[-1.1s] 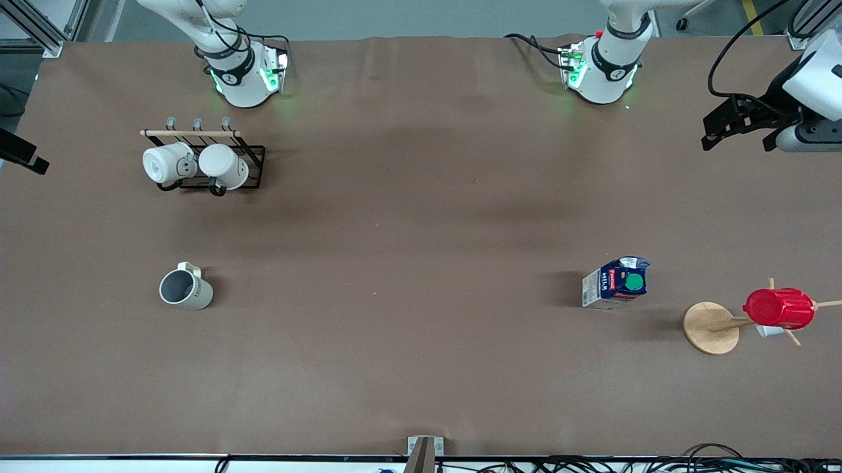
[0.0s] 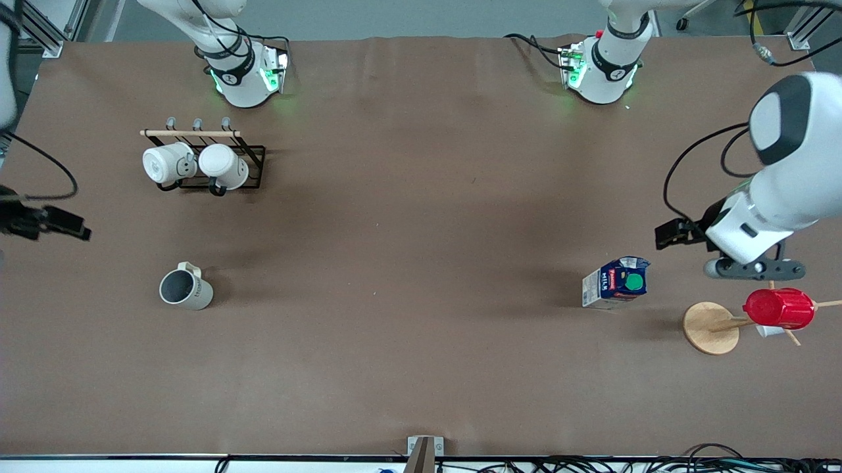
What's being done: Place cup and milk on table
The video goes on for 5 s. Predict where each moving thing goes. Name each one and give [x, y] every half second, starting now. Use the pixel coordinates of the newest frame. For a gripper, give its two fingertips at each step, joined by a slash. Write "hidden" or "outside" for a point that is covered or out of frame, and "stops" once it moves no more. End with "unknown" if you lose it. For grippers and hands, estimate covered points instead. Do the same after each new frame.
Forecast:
grey mug: [185, 286] [185, 286] [185, 286] [186, 286] [188, 286] [261, 291] [353, 291] [396, 275] [404, 264] stops
blue and white milk carton: [614, 282] [614, 282] [614, 282] [614, 282] [614, 282] [614, 292] [608, 281] [571, 270] [518, 265] [485, 260] [459, 256]
robot's left gripper: [660, 246]/[707, 247] [636, 263]/[678, 265] [620, 272]/[657, 274] [616, 274]/[648, 276] [617, 280]/[637, 281] [620, 290]/[638, 291] [615, 274]/[634, 275] [574, 263]/[594, 263] [515, 259]/[533, 256] [481, 254]/[499, 250] [452, 248]/[469, 245]
robot's right gripper: [38, 234]/[86, 234] [101, 281]/[141, 277] [143, 293]/[180, 288] [162, 294]/[175, 292] [165, 292]/[167, 292] [242, 294]/[243, 294] [341, 291]/[343, 292] [382, 273]/[383, 273] [389, 263]/[392, 264] [383, 258]/[403, 263] [285, 247]/[323, 269]

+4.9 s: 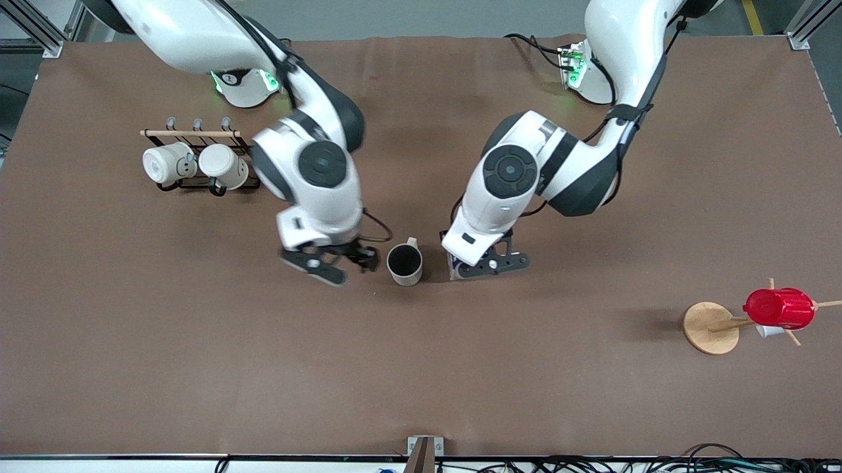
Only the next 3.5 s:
blue and white milk carton: [463, 256] [449, 256] [442, 256] stops
robot's left gripper: [459, 250]/[477, 247] [443, 249]/[460, 247] [434, 253]/[452, 250] [425, 257]/[457, 252] [445, 267]/[487, 257] [571, 263]/[617, 248] [655, 219]/[709, 212] [677, 168]/[733, 167]
robot's right gripper: [326, 251]/[363, 268] [176, 237]/[216, 263] [19, 190]/[70, 206] outside/[52, 176] [0, 168]/[57, 177] [11, 169]/[64, 177] stops

